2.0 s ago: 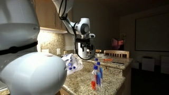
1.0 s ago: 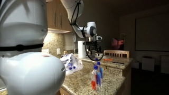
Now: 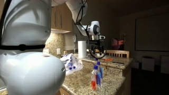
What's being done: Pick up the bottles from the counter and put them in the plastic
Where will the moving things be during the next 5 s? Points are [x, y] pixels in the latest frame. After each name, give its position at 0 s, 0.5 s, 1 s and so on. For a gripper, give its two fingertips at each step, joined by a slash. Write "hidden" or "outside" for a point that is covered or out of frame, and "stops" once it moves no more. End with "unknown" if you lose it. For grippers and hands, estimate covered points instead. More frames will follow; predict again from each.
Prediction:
clear water bottle with blue cap: [97, 68] [97, 68] [97, 68] [97, 68] [97, 68] [97, 68] [97, 67] [96, 64] [89, 56] [77, 57] [72, 61]
gripper: [101, 55]/[95, 54] [101, 55]/[94, 54] [102, 61]/[95, 60] [100, 62]/[97, 61] [101, 60]/[96, 59] [99, 61]/[95, 60] [98, 61]/[96, 61] [99, 58]/[96, 57] [91, 49]/[89, 49] [81, 51]/[79, 49] [77, 56]/[76, 54]

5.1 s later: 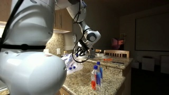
clear water bottle with blue cap: [71, 61] [68, 60] [66, 62] [65, 63] stops
clear water bottle with blue cap: [98, 73] [98, 73] [98, 73] [98, 73] [98, 73] [98, 73] [98, 73] [98, 73] [99, 73] [98, 72] [94, 68]
gripper: [77, 57]/[75, 55] [74, 58]/[73, 55] [72, 63]/[70, 59] [79, 61]/[76, 56] [86, 56]/[81, 51] [93, 53]/[87, 50] [104, 56]/[97, 54] [103, 65]/[98, 63] [102, 66]/[98, 65] [99, 65]/[97, 65] [98, 59]/[96, 57]

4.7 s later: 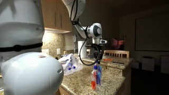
clear water bottle with blue cap: [98, 71] [90, 65] [82, 59] [74, 59] [69, 61] [68, 64] [70, 66] stops
gripper: [99, 64]/[97, 63] [95, 56]/[93, 54] [86, 54]/[85, 52] [79, 55]/[78, 53] [71, 61]/[70, 58] [74, 61]/[72, 57] [84, 55]/[79, 51] [88, 54]/[82, 50] [93, 53]/[87, 51] [95, 64]/[92, 61] [96, 72]/[95, 69]

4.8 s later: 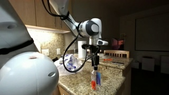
clear water bottle with blue cap: [96, 79] [97, 79] [97, 78] [95, 61] [90, 54] [83, 52] [76, 55] [73, 58] [70, 60] [70, 62] [71, 64]
gripper: [96, 70]/[93, 66] [97, 72]/[96, 70] [97, 70]/[96, 68] [94, 55]/[93, 54] [90, 49]/[88, 47] [83, 50]/[82, 49] [79, 54]/[78, 52] [78, 56]/[77, 54] [73, 59]/[72, 56] [72, 62]/[72, 59] [74, 63]/[72, 59]

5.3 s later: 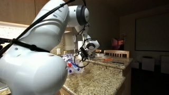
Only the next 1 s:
gripper: [79, 62]/[76, 56] [88, 57]/[83, 52] [96, 58]/[88, 56]

